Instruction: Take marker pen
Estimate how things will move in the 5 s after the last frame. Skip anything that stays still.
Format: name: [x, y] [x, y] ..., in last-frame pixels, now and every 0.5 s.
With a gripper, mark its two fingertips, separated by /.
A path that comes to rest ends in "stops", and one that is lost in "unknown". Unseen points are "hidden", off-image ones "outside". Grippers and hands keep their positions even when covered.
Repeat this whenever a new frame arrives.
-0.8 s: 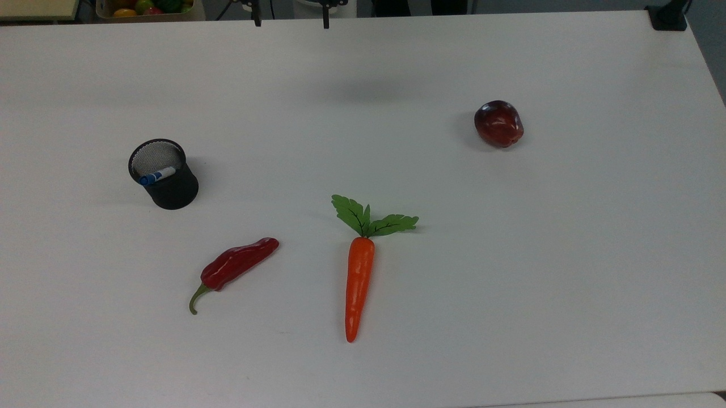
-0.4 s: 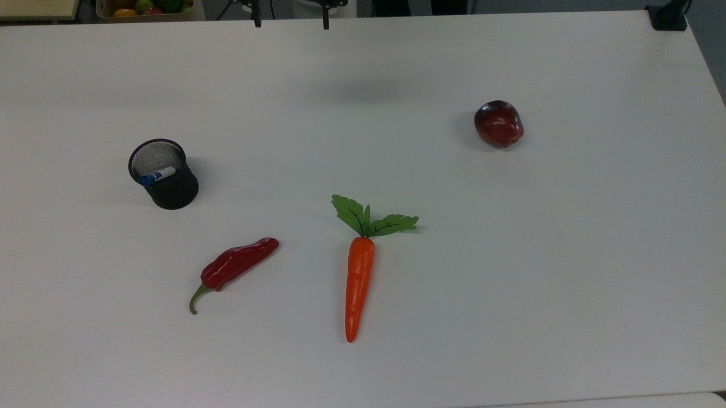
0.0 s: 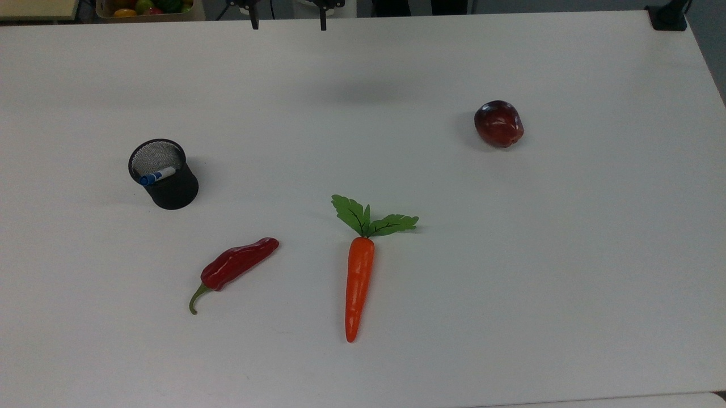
blue and white marker pen: [158, 176] [158, 176] [158, 176] [158, 176] [158, 176] [158, 176] [148, 169] [128, 141] [178, 128] [277, 113] [354, 100]
gripper: [259, 25]/[320, 26] [191, 55]/[252, 57] [117, 107]/[177, 109] [111, 152]/[160, 155] [132, 182]/[157, 185] [145, 187]/[155, 188] [133, 180]/[144, 181] [107, 146]/[119, 147] [143, 128]/[156, 130] [281, 132]/[293, 132] [356, 116]/[367, 116]

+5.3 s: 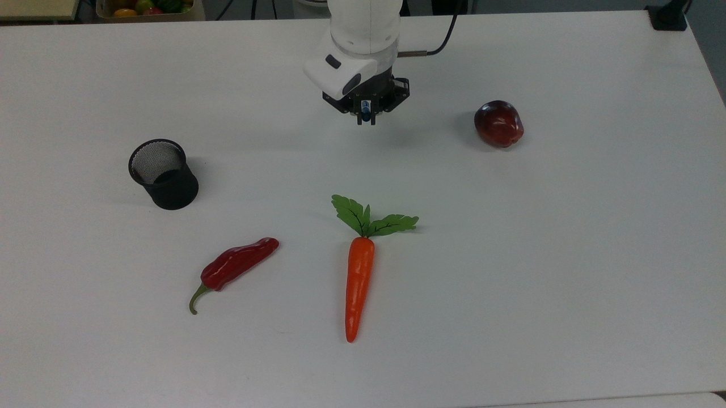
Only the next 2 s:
blue and white marker pen: [366, 96] [363, 131] [366, 142] stops
gripper: [363, 121]/[373, 121] [360, 148]/[371, 148] [342, 149]/[381, 149] [324, 125]/[378, 125] [276, 44]/[337, 47]

